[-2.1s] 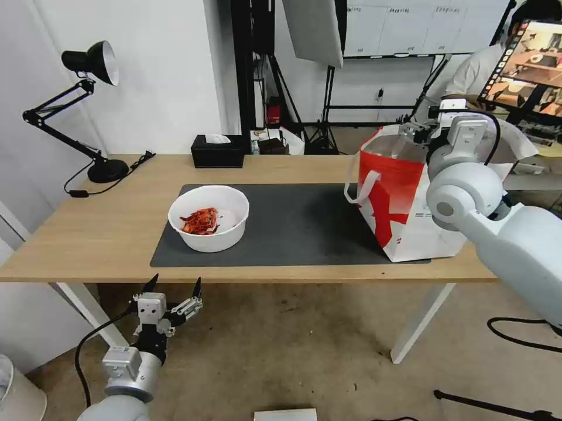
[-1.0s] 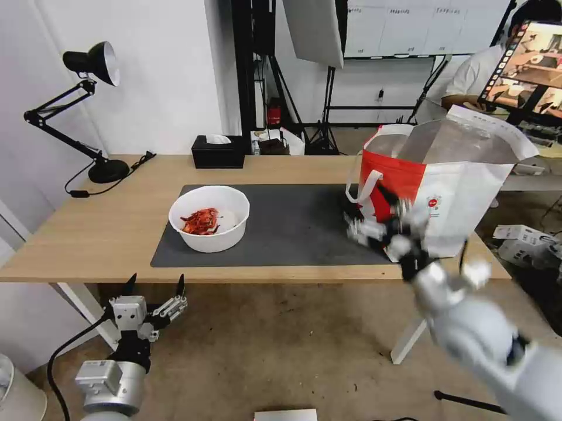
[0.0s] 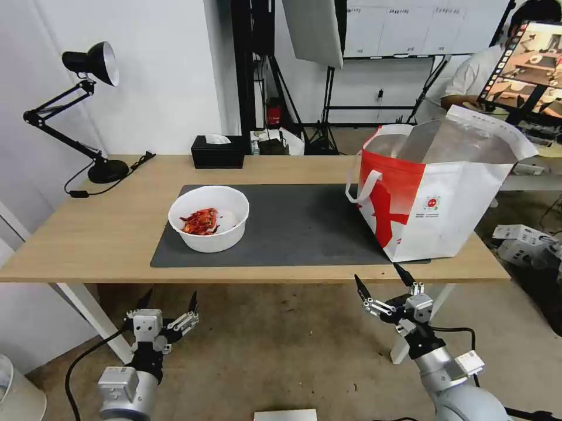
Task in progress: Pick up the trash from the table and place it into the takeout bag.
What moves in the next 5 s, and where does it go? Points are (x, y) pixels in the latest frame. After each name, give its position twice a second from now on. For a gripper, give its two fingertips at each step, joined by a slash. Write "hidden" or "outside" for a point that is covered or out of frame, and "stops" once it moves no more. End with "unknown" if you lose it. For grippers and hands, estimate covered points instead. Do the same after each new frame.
white bowl with crayfish shells: (209, 218) (209, 218) (209, 218) (209, 218) (209, 218) (209, 218) (209, 218) (209, 218) (209, 213) (212, 197) (223, 168)
robot's left gripper: (150, 292)/(196, 293) (150, 292)/(195, 293) (150, 292)/(195, 293) (133, 241)/(179, 240) (136, 214)/(173, 207) (151, 218)/(183, 208) (159, 221)/(189, 210) (171, 221)/(186, 215) (178, 220)/(178, 220) (177, 193)/(178, 193) (178, 133)/(178, 133)

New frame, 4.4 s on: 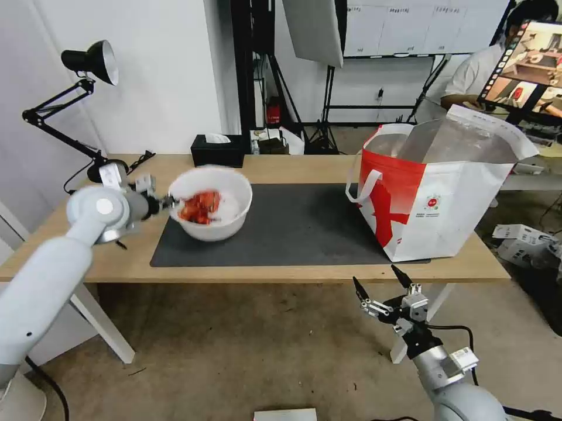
white bowl with crayfish shells: (210, 203) (221, 174) (232, 145) (346, 76) (416, 89) (436, 121) (434, 146) (433, 161) hidden hidden hidden
robot's left gripper: (177, 206)/(178, 206) (177, 134)/(177, 134) (198, 130)/(198, 130) (293, 64)/(293, 64) (374, 70)/(374, 70) (397, 97)/(397, 97) (396, 133)/(396, 133) (394, 146)/(400, 148) (396, 134)/(426, 142) (333, 96)/(377, 109) (227, 146)/(267, 152)

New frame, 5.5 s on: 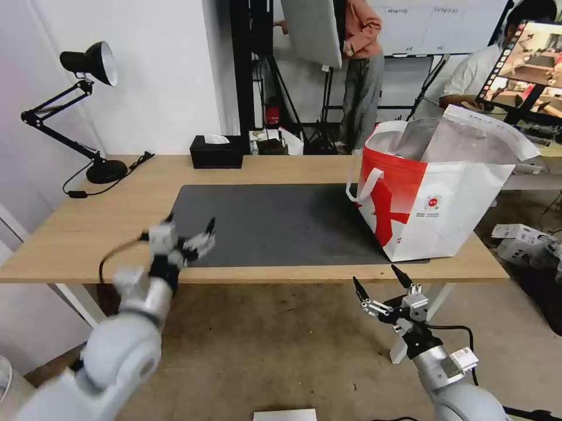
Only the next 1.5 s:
robot's left gripper: (190, 195)/(232, 201) (158, 270)/(202, 269) (156, 279)/(199, 277) (158, 279)/(201, 278)

